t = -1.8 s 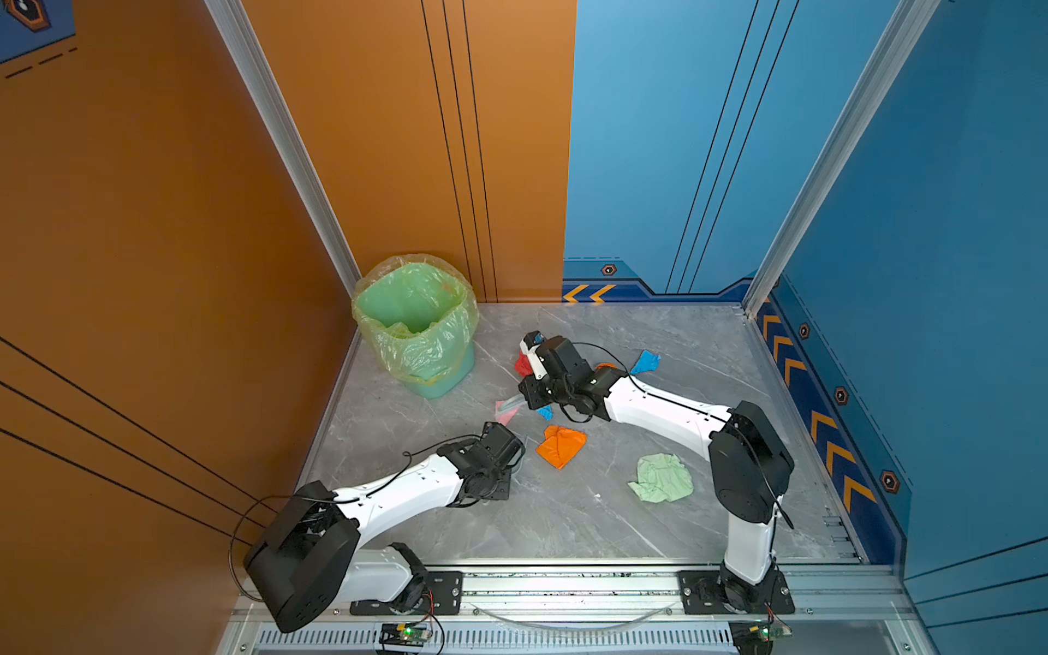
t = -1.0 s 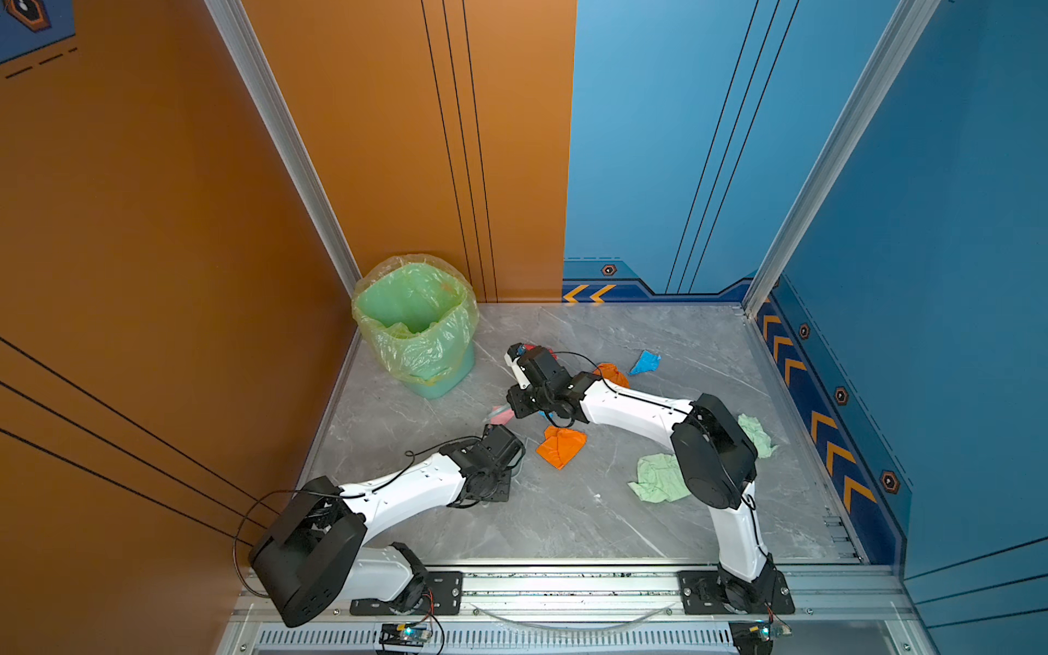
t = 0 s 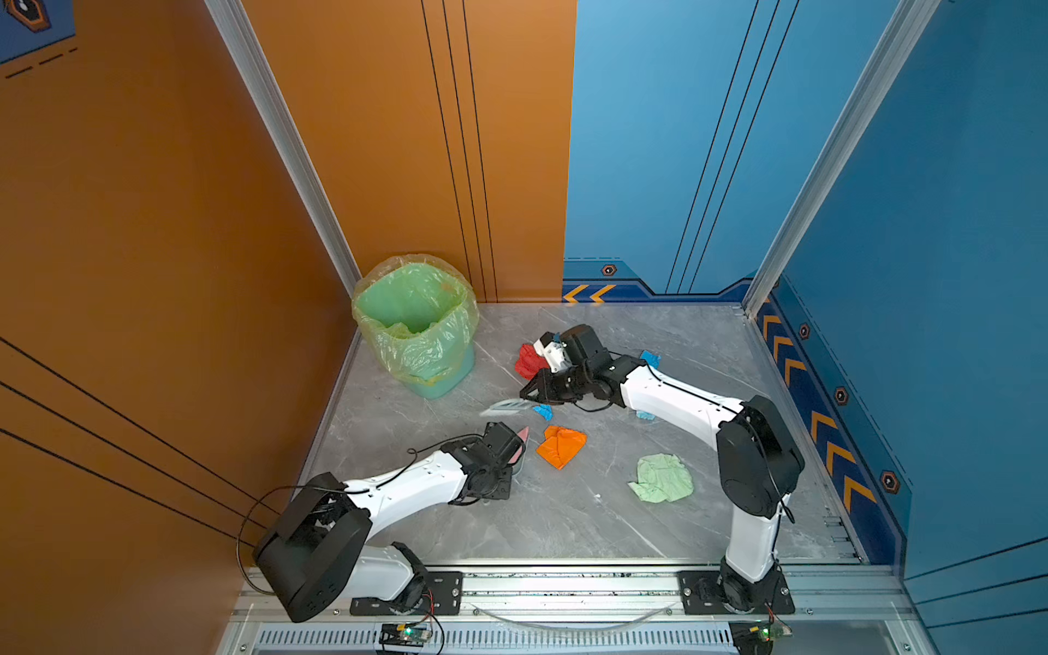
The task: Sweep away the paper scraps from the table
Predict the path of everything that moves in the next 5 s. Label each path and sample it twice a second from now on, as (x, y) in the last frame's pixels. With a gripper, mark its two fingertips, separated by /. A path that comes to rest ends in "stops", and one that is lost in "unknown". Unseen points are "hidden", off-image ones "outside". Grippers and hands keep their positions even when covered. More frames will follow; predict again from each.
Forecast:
pink paper scrap: (518, 439) (522, 439) (526, 439) (530, 439) (533, 438) (533, 438) (535, 437) (539, 437) (536, 438) stops
small grey hand brush: (513, 406) (515, 404) (518, 402) (521, 400) (532, 393) (535, 394) (538, 392) (540, 378) (533, 395) (530, 408) (537, 394)
robot's left gripper: (488, 485)/(497, 485) (492, 482)/(500, 483) (498, 482)/(506, 483) (502, 481)/(510, 482) (502, 481)/(510, 482) (502, 481)/(510, 482) (507, 476)/(515, 477) stops
robot's right gripper: (522, 394)/(527, 395) (553, 385)/(558, 386) (548, 393)/(554, 393) (532, 388)/(537, 390) (548, 394)/(554, 395) (539, 407)/(545, 408) (548, 375)/(553, 376) (551, 366)/(556, 368) (536, 394)/(541, 395) (542, 397)/(547, 399) (547, 382)/(552, 385)

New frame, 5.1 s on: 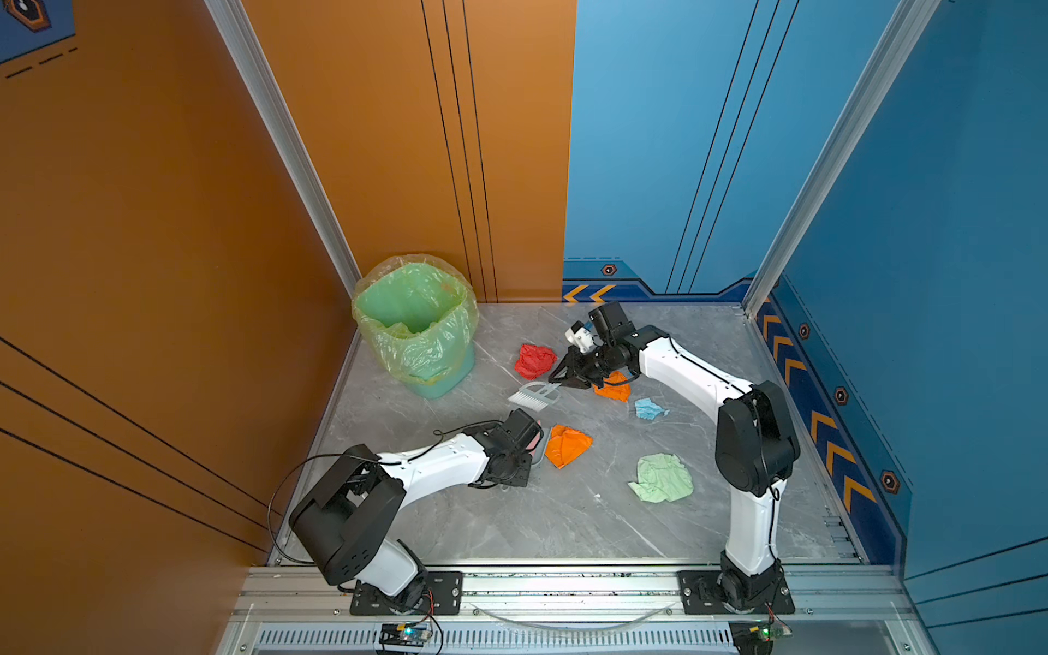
pink paper scrap: (530, 439) (527, 422) (516, 404) (501, 379) (482, 347) (458, 311) (443, 287) (437, 278) hidden hidden hidden
pale grey dustpan: (529, 439) (521, 431) (508, 411) (497, 384) (482, 351) (459, 313) (448, 287) (443, 276) (431, 266) (422, 248) (422, 240)
small grey hand brush: (539, 393) (573, 365) (583, 368) stops
robot's left gripper: (509, 472)/(517, 473) (503, 461)/(511, 463) (492, 446)/(501, 447) (480, 421)/(490, 422) (466, 387)/(476, 388) (448, 347)/(457, 346) (441, 320)/(449, 317) (444, 306)/(449, 300) (434, 291)/(435, 284) (435, 278)/(433, 271) (431, 265)/(426, 257)
robot's right gripper: (551, 379)/(556, 382) (588, 355)/(592, 358) (599, 357)/(603, 361) stops

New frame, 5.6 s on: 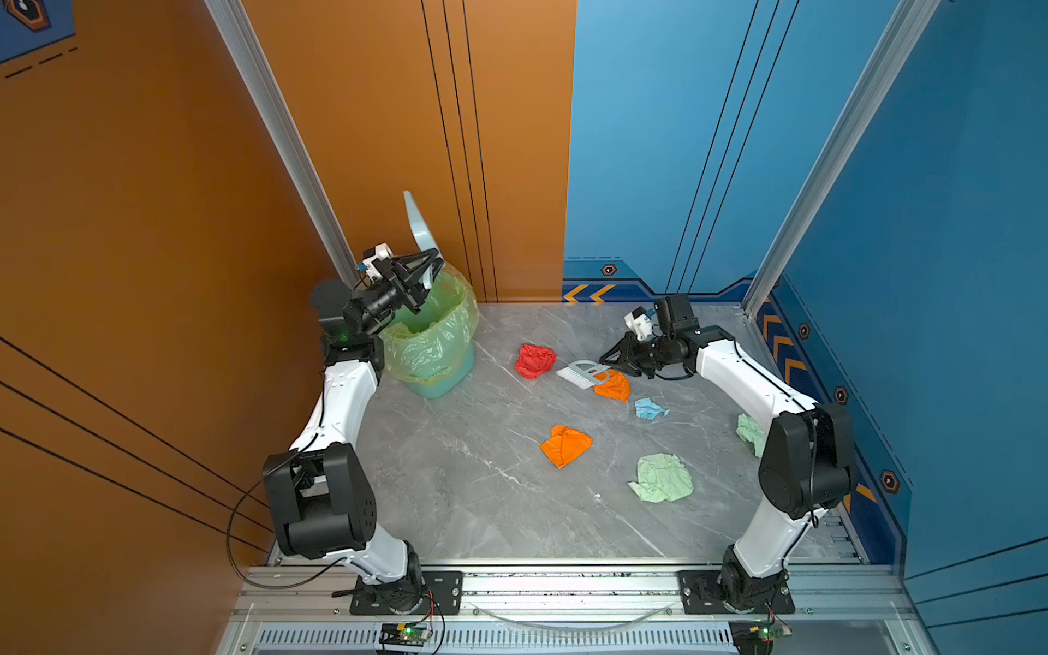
red paper scrap: (534, 360) (534, 360) (534, 360) (534, 360) (534, 360) (534, 360) (533, 360) (527, 366) (508, 394) (511, 400) (512, 404)
pale grey dustpan: (421, 231) (463, 291) (499, 347) (502, 383) (511, 408) (523, 420) (527, 423) (526, 420) (510, 425) stops
small grey hand brush: (586, 372) (593, 358) (597, 344) (587, 336) (576, 336) (563, 339) (551, 343) (544, 367) (529, 397) (535, 393) (537, 366)
robot's left gripper: (442, 260)/(438, 253) (472, 306)/(478, 302) (488, 383)/(497, 383) (487, 420)/(496, 421) (488, 442)/(496, 444) (495, 456)/(503, 458) (499, 464)/(507, 466) (500, 457)/(508, 458) (486, 467)/(494, 469) stops
robot's right gripper: (601, 361)/(606, 364) (608, 345)/(614, 347) (609, 334)/(615, 336) (600, 320)/(606, 321) (587, 332)/(592, 334) (571, 330)/(576, 331) (559, 331)/(565, 331) (552, 360)/(557, 359) (539, 400)/(544, 397) (543, 382)/(549, 380) (546, 364)/(551, 363)

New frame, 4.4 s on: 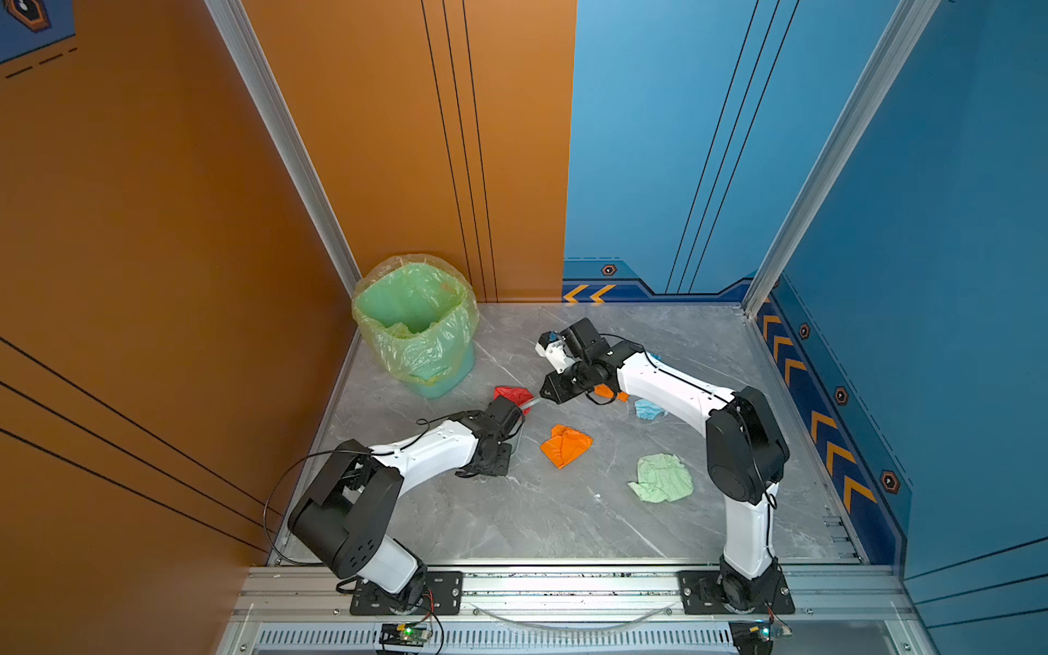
red paper scrap: (511, 400) (513, 400) (511, 422) (516, 408) (521, 394) (517, 367) (486, 326) (443, 290) (420, 270) (400, 263) (391, 259)
pale grey dustpan: (504, 422) (506, 421) (508, 419) (512, 408) (516, 397) (513, 373) (483, 332) (439, 295) (414, 274) (392, 266) (380, 260)
small grey hand brush: (534, 401) (539, 359) (530, 398) (550, 388) (570, 379) (582, 373) stops
robot's left gripper: (485, 465)/(493, 466) (489, 462)/(497, 463) (490, 461)/(498, 462) (494, 457)/(501, 459) (496, 448)/(504, 450) (494, 405)/(503, 407) (460, 366)/(470, 368) (429, 329)/(438, 328) (408, 311)/(418, 310) (380, 309)/(390, 310) (374, 301)/(383, 305)
robot's right gripper: (543, 394)/(548, 391) (548, 354)/(553, 353) (538, 399)/(543, 396) (550, 398)/(555, 395) (581, 363)/(587, 362) (596, 368)/(602, 368) (596, 371)/(602, 370) stops

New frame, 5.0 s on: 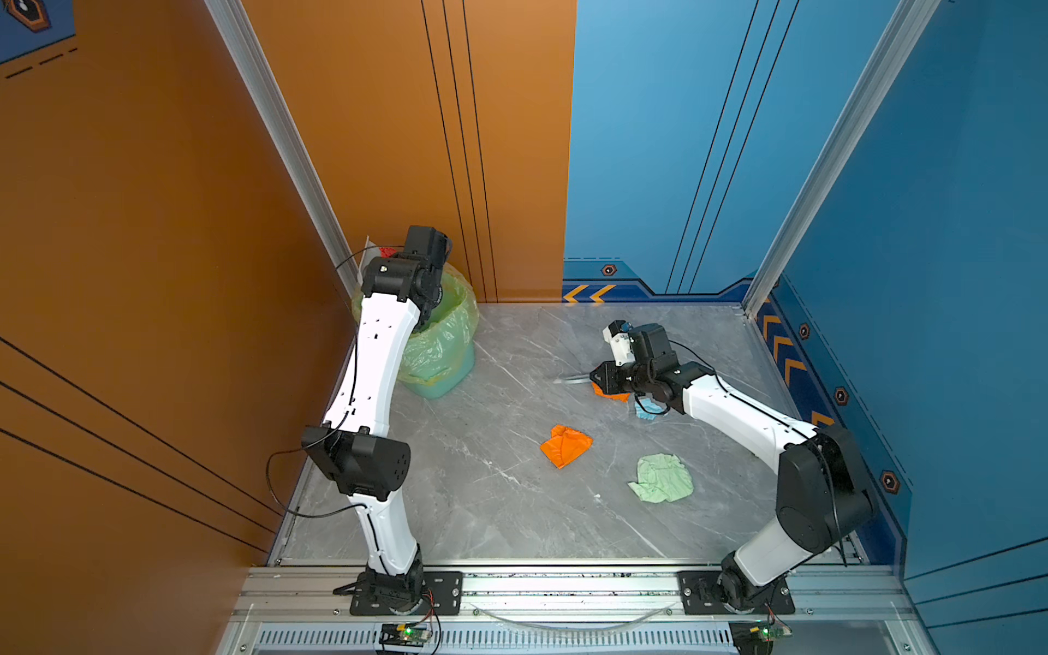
orange paper scrap: (565, 445) (565, 445) (565, 445) (565, 445) (565, 445) (565, 445) (560, 424) (555, 396) (555, 380) stops
pale grey dustpan: (380, 260) (377, 260) (377, 260) (383, 272) (381, 259) (421, 269) (467, 313) (498, 357) (518, 396) (529, 418) (542, 426)
small grey hand brush: (578, 380) (578, 380) (578, 380) (580, 385) (583, 392) (578, 415) (569, 412) (561, 396) (562, 370) (580, 337) (578, 334)
robot's left gripper: (374, 301)/(383, 305) (365, 296)/(373, 303) (361, 293)/(367, 301) (364, 301)/(369, 309) (363, 295)/(368, 303) (388, 290)/(396, 296) (455, 348)/(464, 352) (472, 385)/(481, 387) (493, 427)/(501, 429) (508, 443)/(516, 445) (520, 455)/(527, 458)
robot's right gripper: (592, 376)/(597, 375) (592, 376)/(598, 375) (592, 376)/(597, 375) (593, 381)/(599, 381) (594, 386)/(600, 385) (593, 405)/(598, 403) (579, 444)/(584, 442) (570, 421)/(575, 418) (569, 362)/(574, 361) (589, 334)/(594, 334) (587, 331)/(593, 332)

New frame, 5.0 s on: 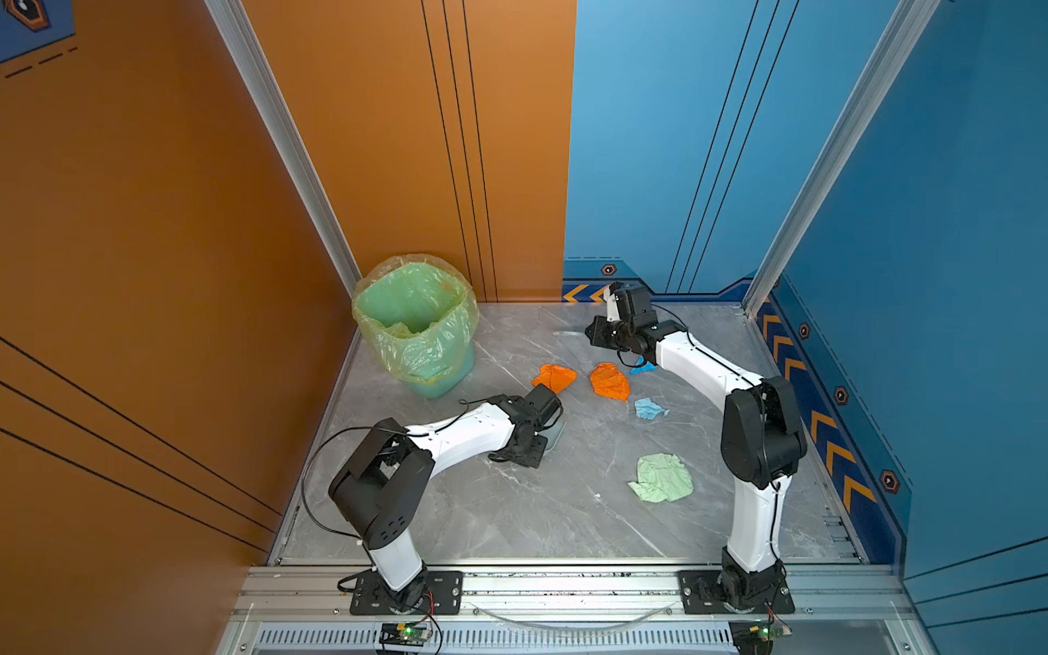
orange paper scrap: (555, 380) (555, 380) (554, 399) (553, 415) (555, 418) (556, 404) (550, 382) (529, 352) (479, 315) (436, 294) (408, 283)
pale grey dustpan: (542, 426) (545, 424) (541, 421) (540, 421) (542, 421) (543, 412) (539, 391) (523, 361) (479, 324) (437, 301) (406, 290)
small grey hand brush: (578, 334) (568, 350) (557, 386) (562, 390) (568, 381) (601, 369) (612, 376) (615, 381) stops
robot's left gripper: (520, 455)/(527, 458) (524, 450)/(531, 453) (522, 449)/(530, 451) (523, 448)/(531, 450) (525, 447)/(533, 449) (528, 436)/(535, 438) (522, 421)/(530, 423) (504, 392)/(512, 394) (465, 360)/(475, 361) (422, 329)/(432, 329) (391, 326)/(402, 326)
robot's right gripper: (587, 331)/(593, 332) (576, 348)/(582, 348) (566, 384)/(572, 383) (571, 393)/(577, 392) (576, 374)/(582, 373) (614, 366)/(621, 366) (626, 372)/(632, 372) (625, 377)/(632, 377) stops

